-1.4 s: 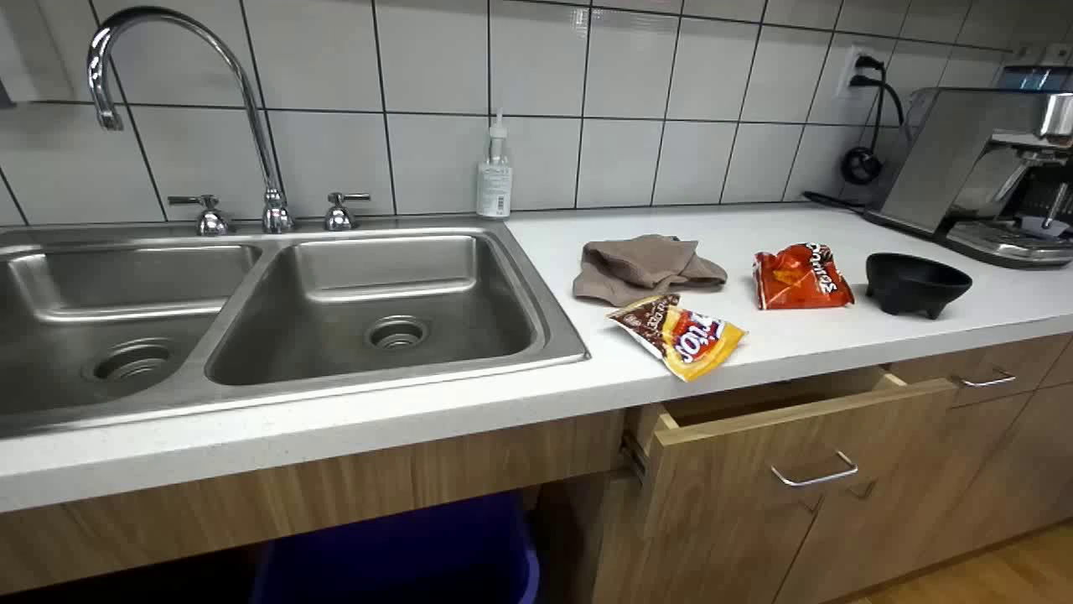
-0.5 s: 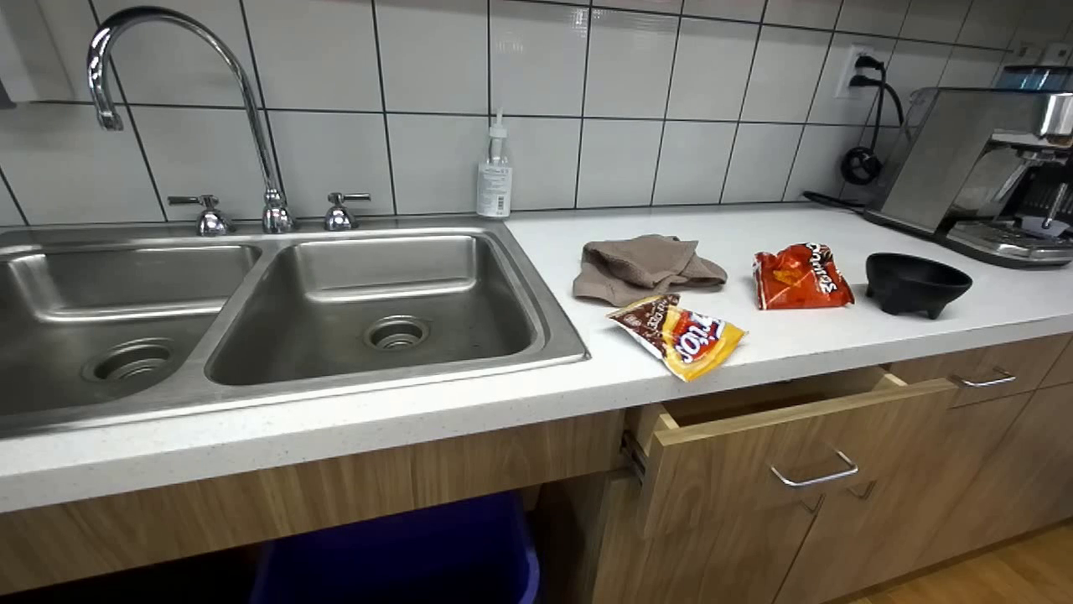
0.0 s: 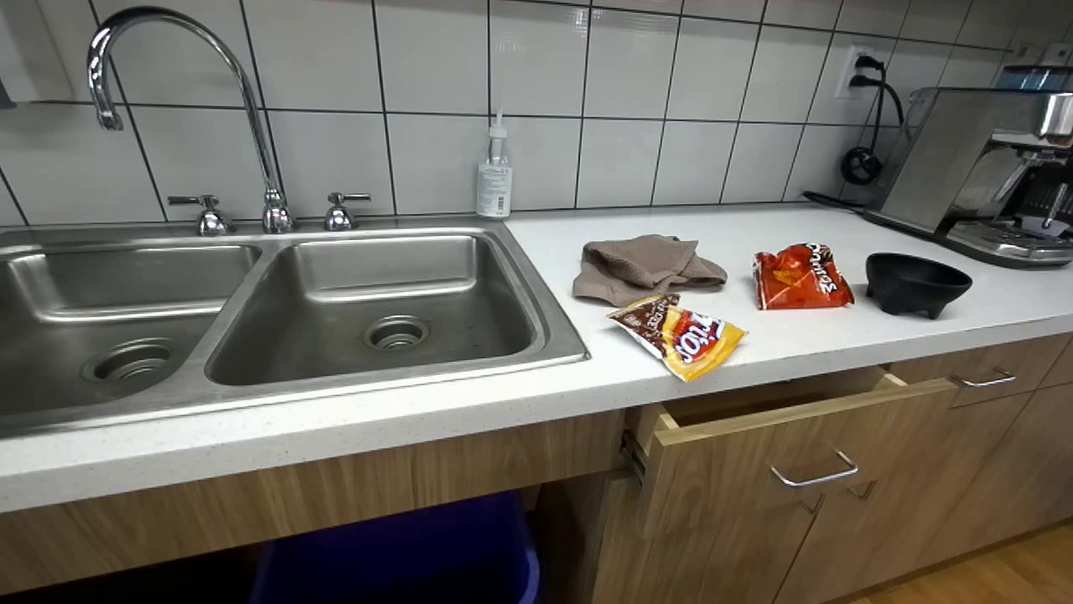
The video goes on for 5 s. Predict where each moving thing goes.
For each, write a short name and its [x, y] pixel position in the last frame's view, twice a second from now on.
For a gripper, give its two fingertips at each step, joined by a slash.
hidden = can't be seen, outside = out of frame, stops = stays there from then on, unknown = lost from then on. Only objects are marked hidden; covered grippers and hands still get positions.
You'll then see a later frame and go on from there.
gripper: outside outside outside outside outside [1071, 352]/[1000, 371] [996, 358]/[932, 377] [972, 354]/[908, 373] [972, 354]/[908, 372] [951, 360]/[889, 378] [914, 371]/[855, 389]

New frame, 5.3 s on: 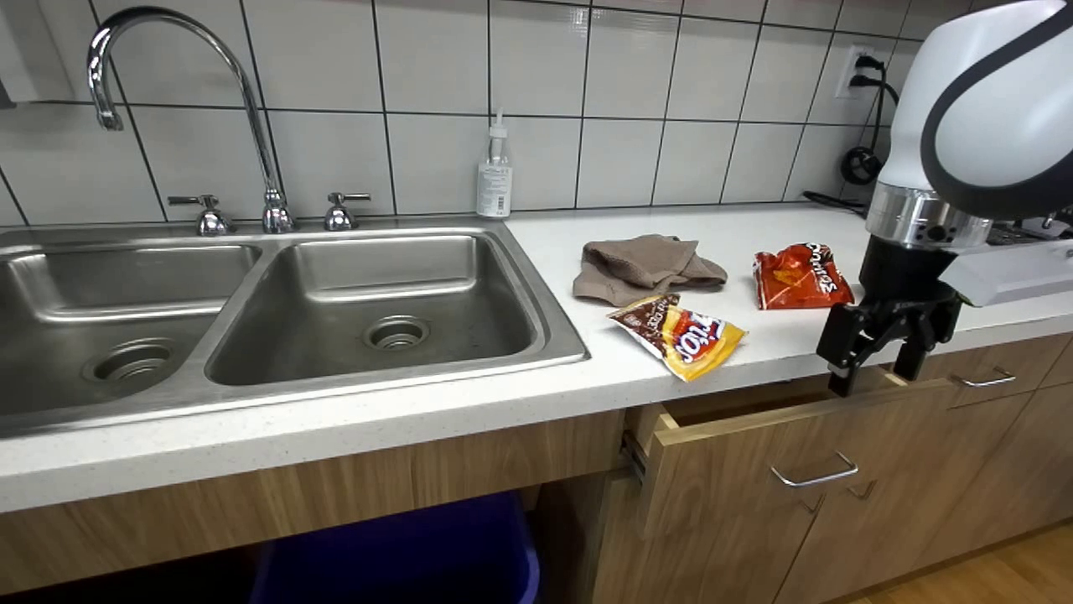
wooden drawer with metal handle: [785, 446] [785, 446] [785, 446] [785, 446] [785, 446] [785, 446] [787, 448] [793, 455] [802, 462] [816, 473] [829, 483]
gripper: [899, 376]/[841, 393] [875, 384]/[819, 402] [861, 387]/[807, 405] [846, 389]/[793, 406] [838, 386]/[783, 400] [837, 395]/[780, 408] [840, 398]/[782, 410] [851, 405]/[791, 417] [863, 412]/[802, 425] [890, 433]/[826, 448] [938, 471]/[869, 489]

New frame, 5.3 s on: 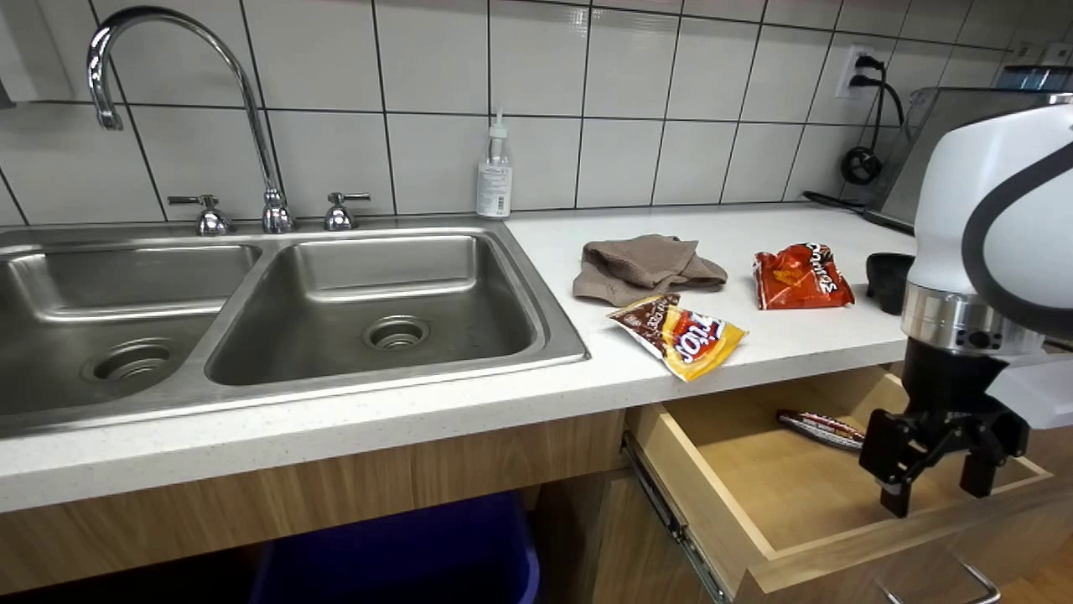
gripper: [967, 493]/[896, 513] [987, 495]/[914, 516] [992, 455]/[917, 474] [960, 391]/[888, 409] [920, 322]/[863, 341] [878, 292]/[835, 313] [815, 278]/[782, 302] [754, 272]/[723, 296] [729, 274]/[698, 298] [729, 273]/[697, 298] [717, 275]/[682, 295]

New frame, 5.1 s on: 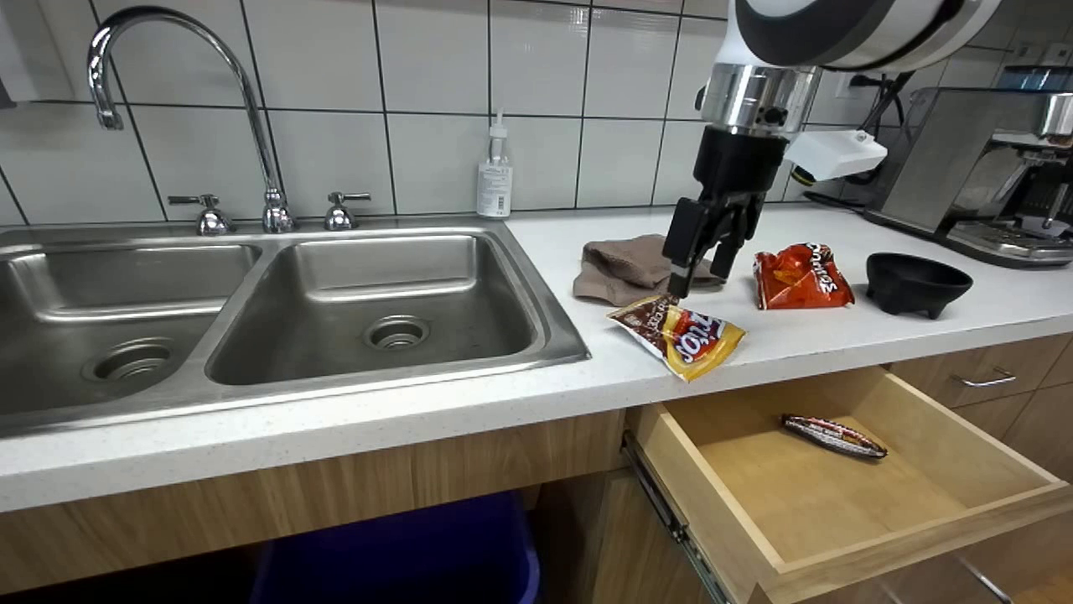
yellow and brown Fritos bag: [679, 336] [679, 336] [679, 336] [679, 336] [679, 336] [683, 336] [693, 339] [710, 343] [733, 396] [757, 462] [778, 518]
gripper: [714, 274]/[679, 294] [680, 276]/[645, 295] [646, 284]/[611, 303] [634, 288]/[599, 308] [640, 296]/[606, 316] [645, 302]/[612, 322] [654, 313]/[623, 334] [670, 315]/[639, 337] [687, 319]/[658, 343] [707, 331]/[679, 357] [722, 329]/[694, 356]

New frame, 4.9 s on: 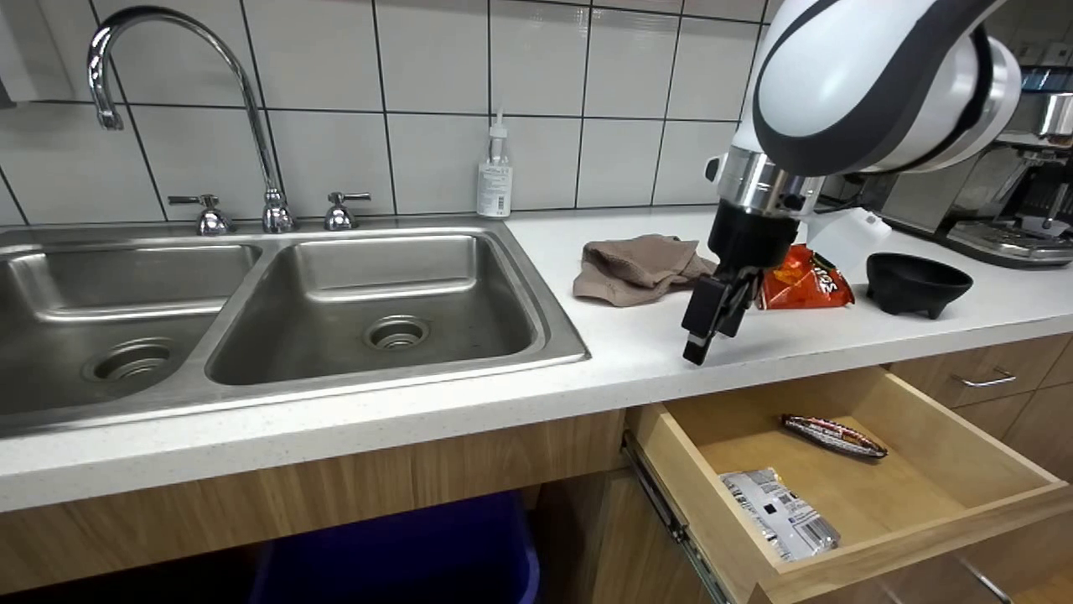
gripper: [722, 332]/[694, 359] [728, 299]/[696, 320] [746, 255]/[704, 266] [772, 233]/[723, 238] [793, 230]/[740, 231] [807, 232]/[753, 231] [827, 239]/[772, 240] [824, 247]/[769, 250] [817, 257]/[763, 260] [801, 262]/[749, 265] [798, 265]/[745, 270]

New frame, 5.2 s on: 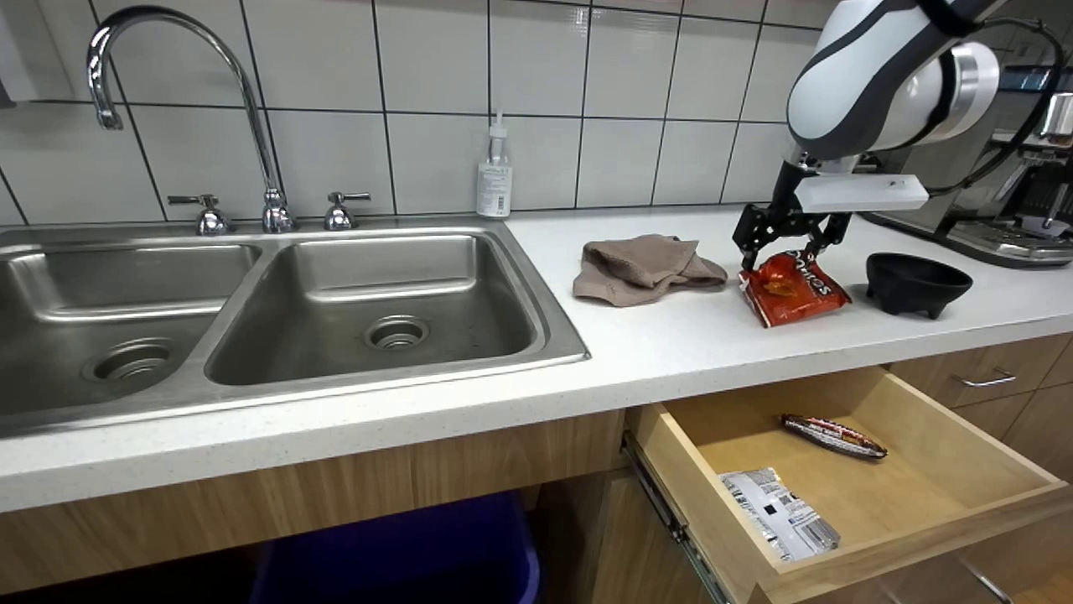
red Doritos bag: [793, 289] [805, 304] [819, 323] [842, 343] [840, 414] [828, 490] stops
gripper: [804, 266]/[751, 271] [814, 280]/[760, 286] [820, 293]/[765, 301] [839, 314]/[786, 327] [849, 313]/[796, 328] [851, 297]/[799, 312] stops

